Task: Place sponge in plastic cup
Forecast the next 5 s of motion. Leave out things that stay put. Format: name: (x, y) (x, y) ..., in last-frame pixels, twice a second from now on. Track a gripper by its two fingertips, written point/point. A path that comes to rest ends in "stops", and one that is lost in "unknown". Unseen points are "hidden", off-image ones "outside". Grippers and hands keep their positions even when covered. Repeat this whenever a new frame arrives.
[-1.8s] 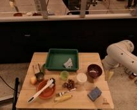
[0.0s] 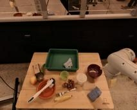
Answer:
robot's right gripper: (110, 87)/(102, 71) (107, 90)/(99, 74) (105, 92)/(97, 76) (104, 94)/(95, 78) (102, 95)/(93, 80) (101, 97)/(92, 82) (100, 98)/(91, 83) (100, 98)/(92, 83) (100, 100)/(92, 85) (101, 101)/(90, 87) (100, 101)/(88, 88)

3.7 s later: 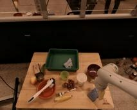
blue sponge: (94, 94) (95, 94) (95, 94) (96, 94) (96, 94) (97, 94) (97, 94) stops
robot's right gripper: (100, 99)/(92, 84) (101, 100)/(91, 85) (100, 101)/(89, 87) (99, 101)/(88, 89) (99, 100)/(90, 90) (98, 98)/(93, 93) (97, 96)/(96, 95) (98, 95)/(97, 94) (100, 95)/(98, 92) (103, 97)/(98, 90) (103, 95)/(99, 90)

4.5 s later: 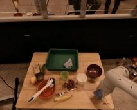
blue sponge: (99, 94) (98, 94) (98, 94) (98, 93) (97, 93) (97, 93) (96, 93) (96, 93) stops
robot's right gripper: (103, 97)/(98, 90) (103, 95)/(99, 90) (103, 95)/(99, 90) (103, 94)/(99, 89) (102, 94)/(98, 90) (103, 95)/(98, 89) (100, 94)/(97, 90) (100, 94)/(95, 90) (100, 95)/(95, 89) (99, 95)/(94, 89) (99, 94)/(94, 89)

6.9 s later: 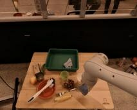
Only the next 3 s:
blue sponge: (84, 89) (76, 84) (69, 82) (63, 81) (59, 80) (60, 78) (60, 77)
robot's right gripper: (86, 88)/(85, 87) (78, 84)/(77, 83) (70, 80)/(69, 80) (62, 80)/(61, 80) (59, 78)/(58, 78) (59, 76)/(58, 75) (62, 75)/(61, 75)

